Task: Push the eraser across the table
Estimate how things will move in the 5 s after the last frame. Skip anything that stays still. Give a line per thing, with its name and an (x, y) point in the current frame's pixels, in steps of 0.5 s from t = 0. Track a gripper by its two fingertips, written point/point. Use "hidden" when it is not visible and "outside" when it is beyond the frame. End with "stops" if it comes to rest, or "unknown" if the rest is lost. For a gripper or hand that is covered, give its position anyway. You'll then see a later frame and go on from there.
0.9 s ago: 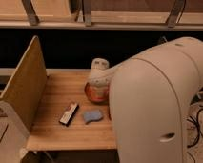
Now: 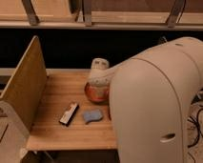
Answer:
black and white eraser: (69, 114) (69, 114) (69, 114) (69, 114) (69, 114) (69, 114) (69, 114) (68, 114) (65, 112) (57, 107) (53, 102)
robot's right gripper: (99, 90)/(96, 74) (99, 90)/(96, 74) (99, 90)/(96, 74) (98, 85)/(96, 79) (90, 84)/(90, 83) (79, 100)/(78, 99) (75, 108)/(74, 107) (71, 118)/(70, 117) (69, 116)/(68, 115) (57, 110)/(57, 109) (54, 102)/(53, 101)

